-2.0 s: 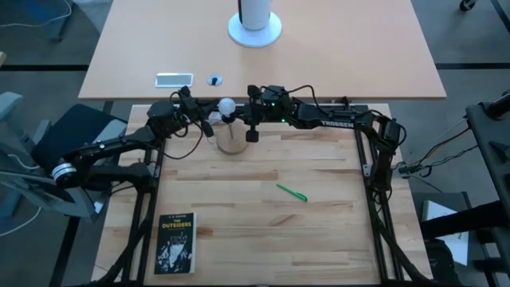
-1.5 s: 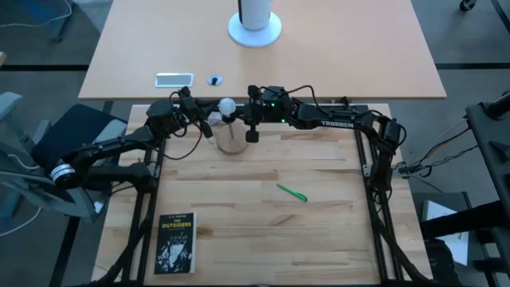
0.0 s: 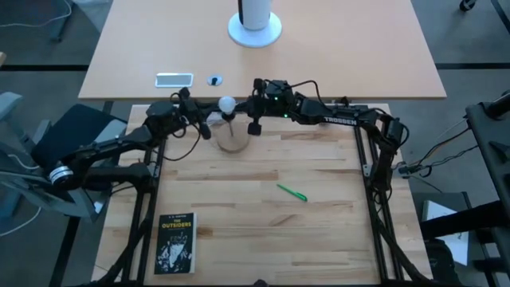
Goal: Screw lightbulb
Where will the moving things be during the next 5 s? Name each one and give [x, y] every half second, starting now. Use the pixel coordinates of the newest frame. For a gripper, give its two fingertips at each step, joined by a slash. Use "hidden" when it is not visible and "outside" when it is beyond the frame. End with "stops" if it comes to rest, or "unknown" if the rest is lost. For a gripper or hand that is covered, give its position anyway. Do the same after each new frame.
bundled power cord: [213, 122] [214, 126] [214, 129] [213, 129] [212, 130] [213, 132] [212, 130] [209, 133] [204, 143] stops

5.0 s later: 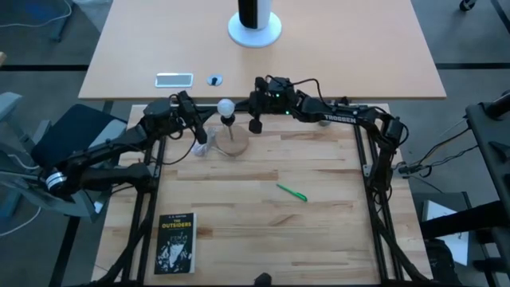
bundled power cord: [204, 143] [205, 143] [205, 143] [205, 143] [205, 144] [205, 147] [206, 148] [206, 149] [207, 151] stops

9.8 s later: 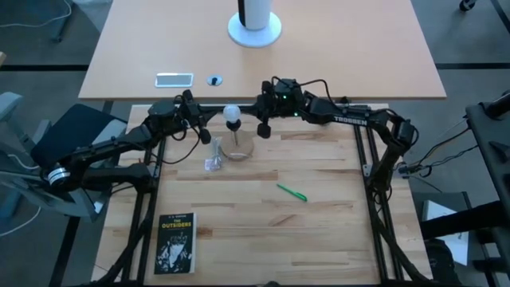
robot's left gripper: [219, 109]/[219, 109] [222, 109]/[222, 109] [222, 106]/[222, 106] [218, 96]/[218, 96] [219, 100]/[219, 100] [223, 108]/[223, 108] [224, 109]/[224, 109] [225, 113]/[225, 113] [222, 105]/[222, 105] [225, 107]/[225, 107] [226, 111]/[226, 111]
robot's right gripper: [243, 111]/[243, 111] [243, 112]/[243, 112] [244, 105]/[244, 105] [244, 101]/[244, 101] [241, 112]/[241, 112] [238, 116]/[238, 116] [239, 114]/[239, 114] [240, 107]/[240, 107] [245, 108]/[245, 108] [242, 114]/[242, 114] [242, 111]/[242, 111]

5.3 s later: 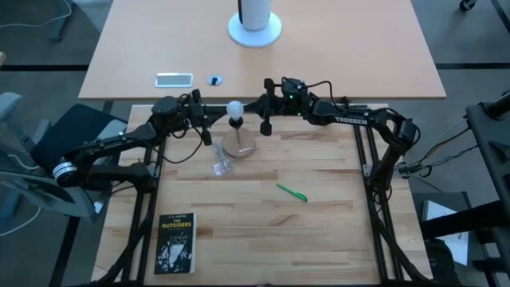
robot's left gripper: [227, 112]/[227, 112] [223, 105]/[223, 105] [224, 106]/[224, 106] [222, 105]/[222, 105] [221, 104]/[221, 104] [221, 104]/[221, 104] [221, 104]/[221, 104] [222, 104]/[222, 104] [226, 101]/[226, 101] [227, 105]/[227, 105] [222, 100]/[222, 100]

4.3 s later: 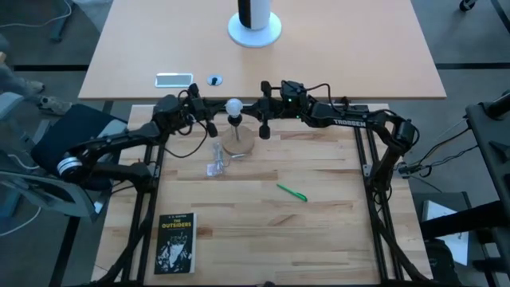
robot's left gripper: [228, 103]/[228, 103] [225, 106]/[225, 106] [226, 103]/[226, 103] [226, 106]/[226, 106] [225, 105]/[225, 105] [228, 113]/[228, 113] [223, 102]/[223, 102] [228, 110]/[228, 110] [226, 108]/[226, 108] [225, 109]/[225, 109] [229, 116]/[229, 116]
robot's right gripper: [241, 110]/[241, 110] [244, 105]/[244, 105] [243, 106]/[243, 106] [243, 105]/[243, 105] [242, 115]/[242, 115] [242, 112]/[242, 112] [244, 110]/[244, 110] [244, 106]/[244, 106] [246, 106]/[246, 106] [251, 109]/[251, 109] [244, 116]/[244, 114]

